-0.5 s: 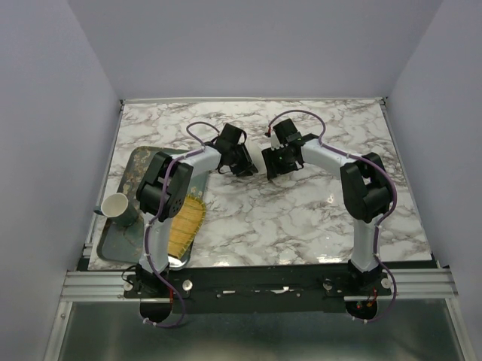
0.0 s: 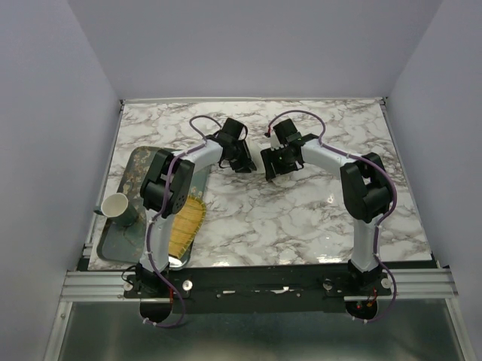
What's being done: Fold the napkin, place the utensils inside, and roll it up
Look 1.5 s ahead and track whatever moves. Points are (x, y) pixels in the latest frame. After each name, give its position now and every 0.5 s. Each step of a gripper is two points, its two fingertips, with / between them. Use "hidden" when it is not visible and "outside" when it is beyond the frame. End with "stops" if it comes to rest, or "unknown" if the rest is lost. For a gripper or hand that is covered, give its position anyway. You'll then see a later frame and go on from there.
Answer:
robot's left gripper: (249, 171)/(254, 169) (237, 179)/(245, 176) (233, 155)/(245, 151) (229, 125)/(245, 128)
robot's right gripper: (267, 179)/(280, 175) (264, 170)/(282, 164) (278, 165)/(300, 159) (310, 156)/(336, 153)

